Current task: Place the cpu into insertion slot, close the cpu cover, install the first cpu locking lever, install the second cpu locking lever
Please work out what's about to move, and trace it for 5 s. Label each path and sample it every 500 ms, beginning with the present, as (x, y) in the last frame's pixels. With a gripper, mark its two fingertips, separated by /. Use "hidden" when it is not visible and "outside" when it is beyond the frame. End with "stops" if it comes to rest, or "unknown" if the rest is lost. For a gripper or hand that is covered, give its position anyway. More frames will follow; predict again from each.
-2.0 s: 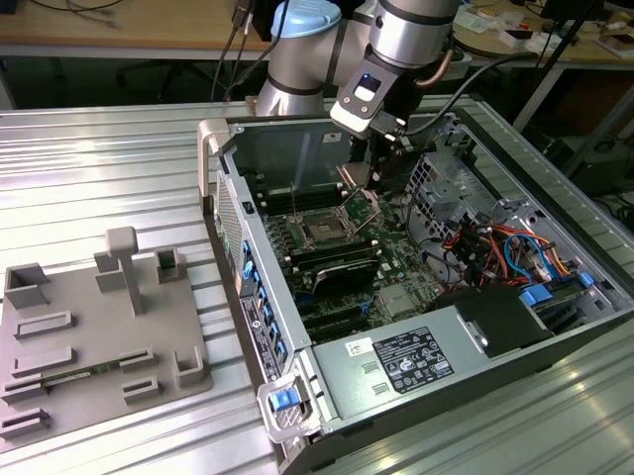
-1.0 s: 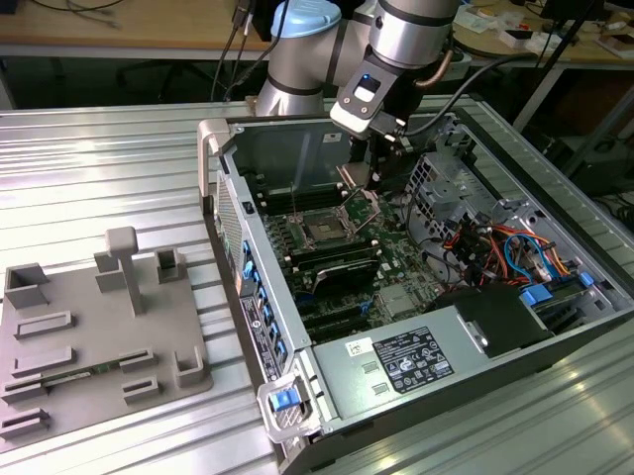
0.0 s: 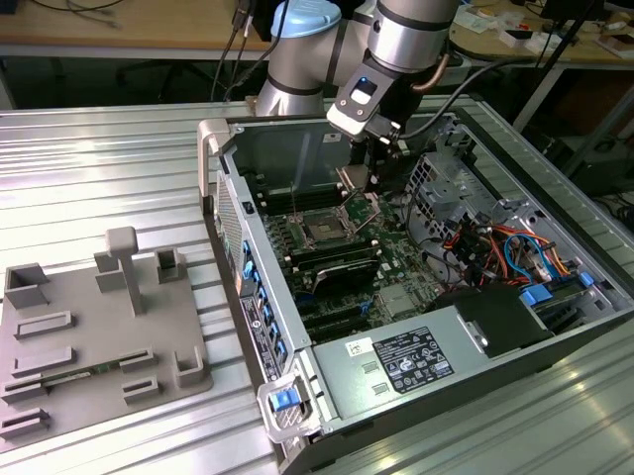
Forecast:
square silver CPU: (355, 177) (354, 181) (353, 182) (353, 183) (353, 183) (352, 184) (349, 190) (347, 193) stops
gripper: (372, 186)/(358, 163) (370, 190)/(357, 167) (369, 192)/(356, 169) (369, 192)/(356, 169) (369, 192)/(356, 169) (368, 194)/(356, 171) (367, 198)/(354, 175) (363, 203)/(350, 180) stops

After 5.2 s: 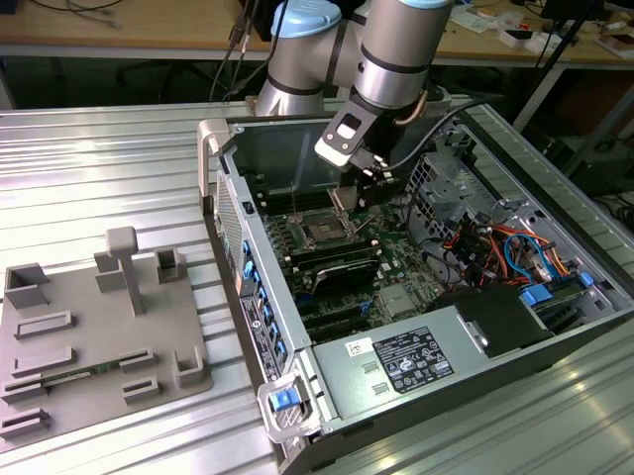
square silver CPU: (345, 198) (337, 205) (332, 209) (328, 212) (328, 212) (328, 213) (327, 214) (325, 215) (324, 216) stops
gripper: (362, 206)/(349, 183) (358, 211)/(346, 188) (345, 218)/(333, 196) (344, 219)/(332, 197) (344, 219)/(332, 197) (344, 219)/(332, 197) (344, 221)/(332, 199) (343, 223)/(332, 201) (341, 223)/(330, 202) stops

